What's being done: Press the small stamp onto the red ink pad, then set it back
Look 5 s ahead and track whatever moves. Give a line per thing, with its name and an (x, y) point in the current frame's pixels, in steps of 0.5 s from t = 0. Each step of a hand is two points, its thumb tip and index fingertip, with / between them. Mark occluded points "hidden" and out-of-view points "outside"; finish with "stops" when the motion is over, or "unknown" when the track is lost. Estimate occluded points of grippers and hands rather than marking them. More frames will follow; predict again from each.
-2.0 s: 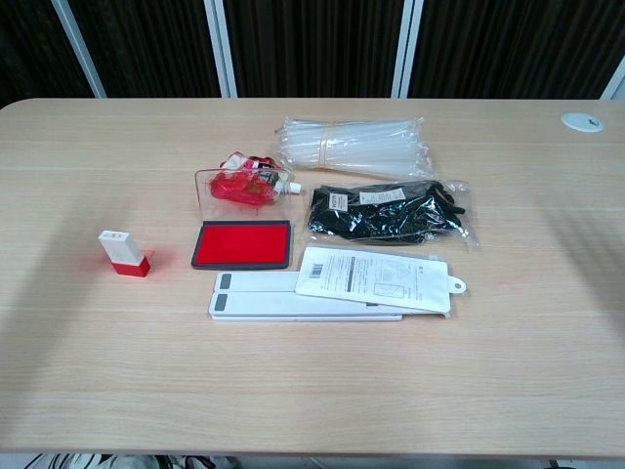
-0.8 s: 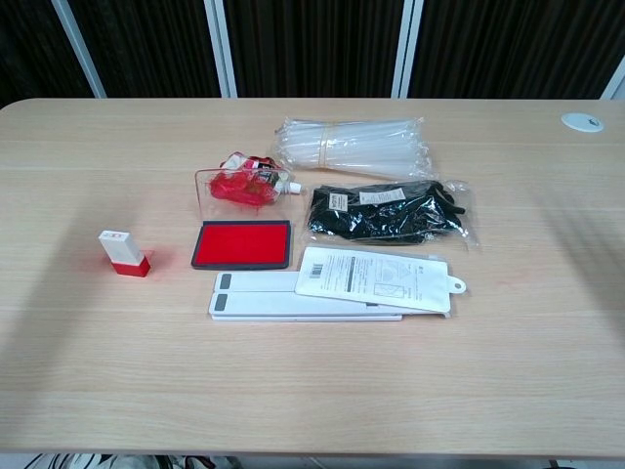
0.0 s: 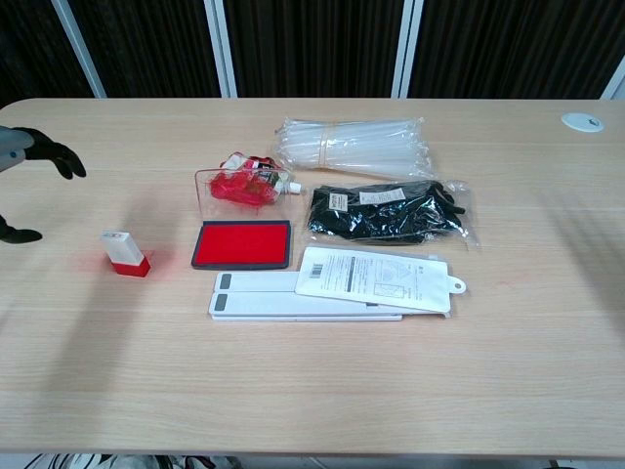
small white and red stamp: (124, 253) (124, 253) (124, 253) (124, 253) (126, 251) (135, 232) (165, 205) (201, 208) (213, 220) (218, 225) (222, 223)
grey robot hand with black fingers: (40, 235)/(70, 177) (82, 253)/(99, 217) (104, 257)/(115, 229) (118, 257)/(123, 237) (121, 252)/(125, 234) (132, 233)/(134, 215) (163, 207)/(162, 189) (202, 211)/(198, 192) (214, 222)/(210, 203) (219, 227)/(216, 209) (223, 226)/(220, 207)

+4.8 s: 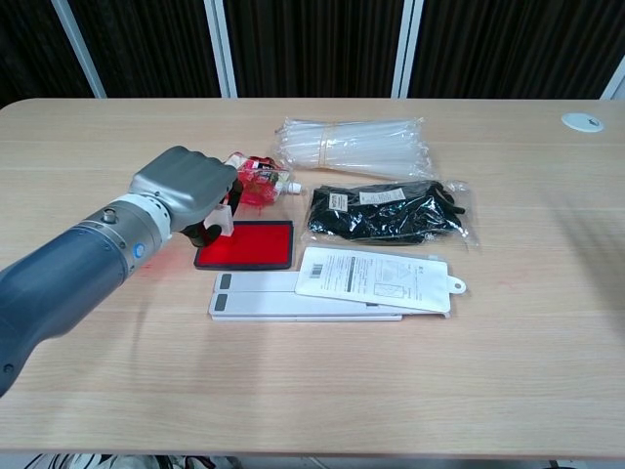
small white and red stamp: (219, 226) (227, 219) (231, 224) (229, 227) (229, 214) (213, 197) (161, 197) (123, 216) (127, 233) (129, 234) (130, 236)
grey robot hand with black fingers: (220, 229)/(217, 210) (228, 222)/(225, 202) (233, 226)/(230, 206) (230, 231)/(230, 211) (231, 218)/(230, 199) (215, 200)/(212, 180) (162, 199)/(159, 179) (123, 219)/(121, 199) (127, 234)/(125, 215) (129, 237)/(127, 217) (130, 239)/(127, 220)

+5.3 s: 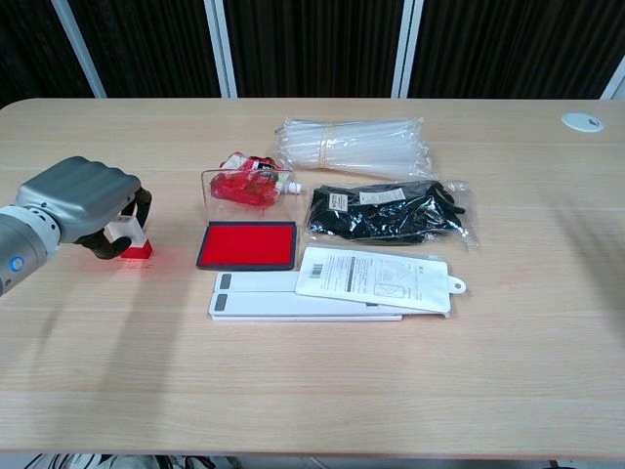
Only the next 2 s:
grey robot hand with black fingers: (130, 240)/(126, 221) (128, 249)/(124, 225) (121, 260)/(140, 201) (71, 211)/(98, 113) outside

